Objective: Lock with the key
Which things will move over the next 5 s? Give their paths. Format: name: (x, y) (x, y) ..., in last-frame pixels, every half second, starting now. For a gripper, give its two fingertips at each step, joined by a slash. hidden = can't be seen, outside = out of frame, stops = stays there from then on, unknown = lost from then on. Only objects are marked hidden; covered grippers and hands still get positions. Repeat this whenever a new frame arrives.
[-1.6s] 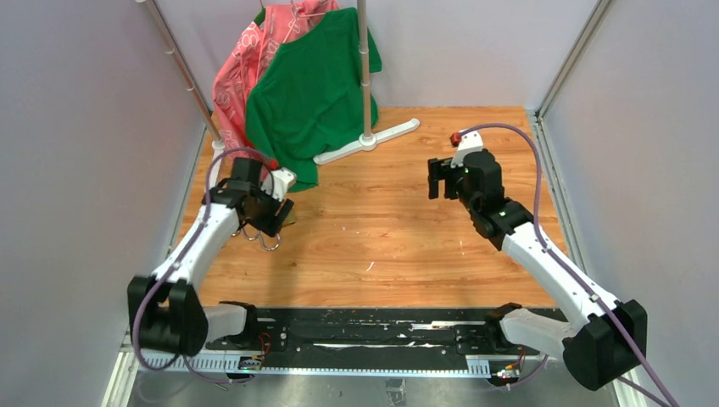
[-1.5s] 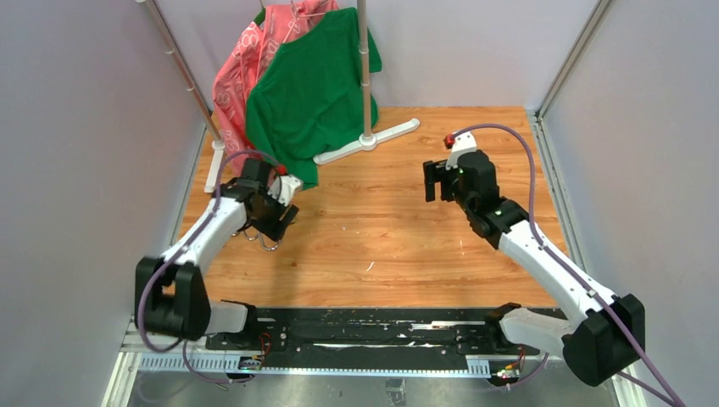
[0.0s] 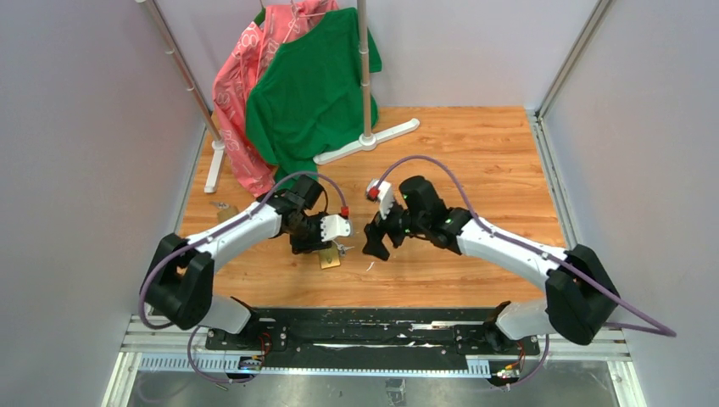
brass padlock with key: (330, 255) hidden hidden hidden hidden hidden hidden hidden hidden hidden (342, 200)
robot's left gripper: (309, 239)/(310, 252) (256, 189)/(273, 204) (251, 196)/(273, 212) (251, 198)/(272, 212) (261, 190)/(280, 204) (267, 187)/(289, 205) (304, 183)/(320, 203) (331, 171)/(339, 176) (340, 183)/(342, 184) (338, 192)/(339, 194) (343, 206)/(343, 209)
robot's right gripper: (364, 249)/(377, 225) (331, 266)/(323, 236) (333, 274)/(324, 247) (333, 268)/(327, 248) (342, 252)/(347, 230) (331, 209)/(346, 188) (327, 198)/(341, 172) (327, 197)/(340, 170) (327, 195)/(340, 168) (363, 202)/(369, 165) (344, 220)/(341, 193)

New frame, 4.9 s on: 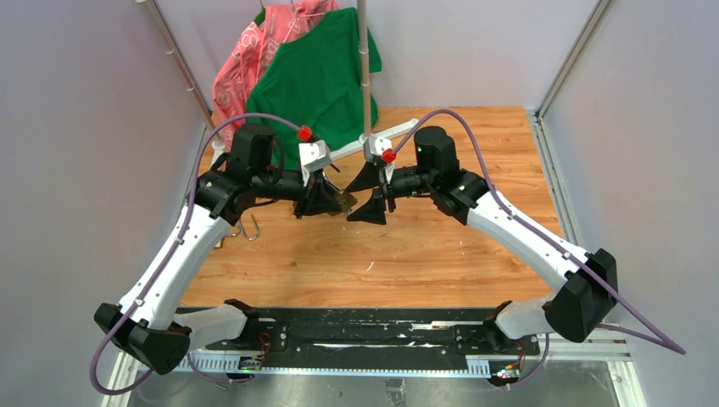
robot's left gripper: (342, 203)/(342, 206) (342, 209)/(342, 212) (341, 207)/(342, 211) (341, 201)/(343, 213) (321, 183)/(321, 215) (331, 172)/(323, 213) (329, 197)/(328, 200) (331, 189)/(332, 193) (318, 174)/(329, 209) (350, 156)/(356, 182) (360, 178)/(360, 185)
robot's right gripper: (347, 217)/(345, 191) (337, 215)/(337, 211) (337, 213)/(337, 211) (340, 213)/(339, 209) (352, 210)/(352, 205) (350, 228)/(349, 223) (346, 221)/(345, 215) (347, 200)/(348, 195) (353, 180)/(355, 174) (362, 180)/(363, 173) (360, 186)/(361, 179)

